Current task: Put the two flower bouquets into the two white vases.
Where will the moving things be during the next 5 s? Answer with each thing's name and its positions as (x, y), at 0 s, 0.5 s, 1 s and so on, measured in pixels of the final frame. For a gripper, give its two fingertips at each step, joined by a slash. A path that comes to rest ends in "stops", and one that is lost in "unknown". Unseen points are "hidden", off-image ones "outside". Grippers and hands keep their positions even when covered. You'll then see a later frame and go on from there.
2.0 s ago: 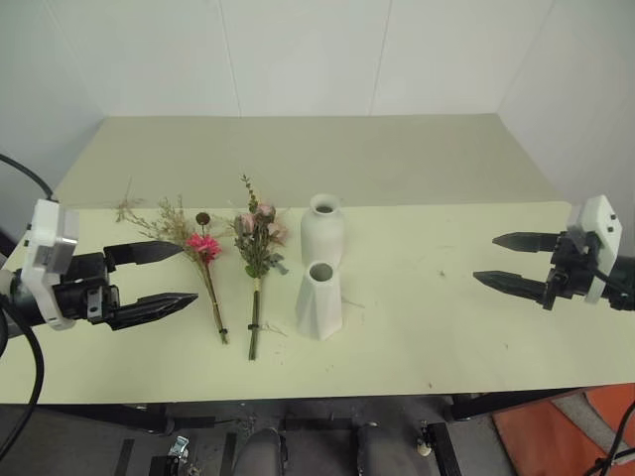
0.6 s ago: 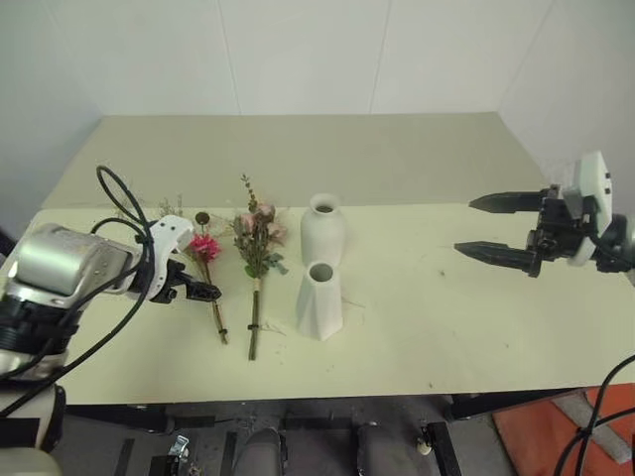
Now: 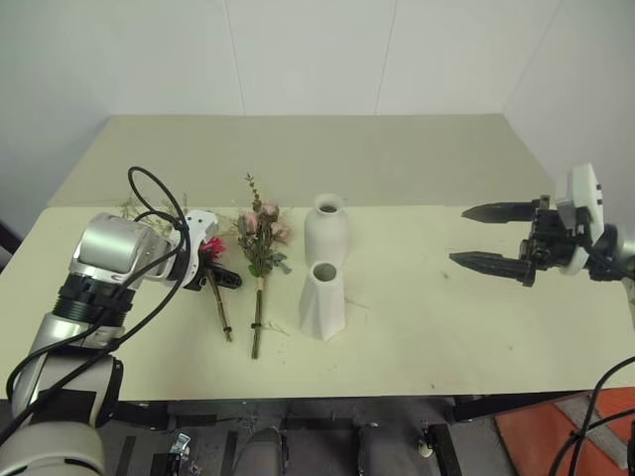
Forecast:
bright pink daisy bouquet: (201, 254) (219, 251) (146, 208) (187, 69) (288, 30) (344, 60) (347, 89) (342, 139) (340, 149) stops
left gripper: (205, 264)/(241, 283) (210, 275)/(219, 280) (149, 246)/(159, 249) (210, 133)/(218, 136) (309, 84)/(316, 89) (353, 115)/(358, 119) (346, 141)/(353, 149) (307, 170)/(324, 197) (268, 216)/(292, 242) (247, 263)/(280, 282) (249, 279)/(263, 287)
right gripper: (461, 214)/(449, 256) (461, 218)/(449, 259) (464, 219)/(451, 259) (463, 219)/(449, 258) (470, 220)/(452, 260) (480, 221)/(459, 259) (484, 222)/(462, 261) (484, 223)/(462, 262) (480, 225)/(461, 266) (474, 226)/(460, 267) (473, 229)/(462, 273)

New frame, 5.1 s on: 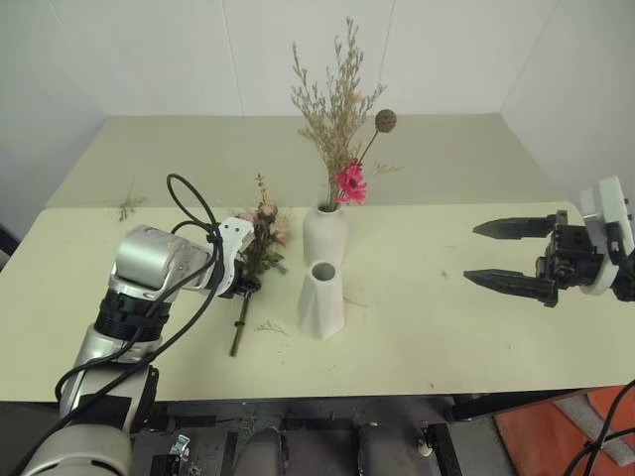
pale pink rose bouquet: (257, 254) (213, 196) (251, 105) (300, 67) (346, 86) (362, 103) (360, 118) (359, 139) (362, 169) (359, 208) (359, 209)
left gripper: (250, 281)/(259, 286) (207, 230)/(216, 234) (258, 166)/(266, 172) (311, 142)/(318, 149) (348, 167)/(354, 174) (358, 185)/(363, 191) (352, 198)/(356, 204) (345, 211)/(350, 222) (322, 221)/(329, 252) (279, 240)/(288, 274) (233, 245)/(244, 283)
right gripper: (472, 230)/(462, 274) (474, 232)/(466, 275) (479, 245)/(477, 289) (484, 251)/(486, 297) (488, 250)/(489, 297) (489, 249)/(489, 297) (488, 251)/(488, 298) (489, 251)/(489, 298) (490, 250)/(488, 297) (492, 250)/(490, 297) (496, 253)/(492, 297)

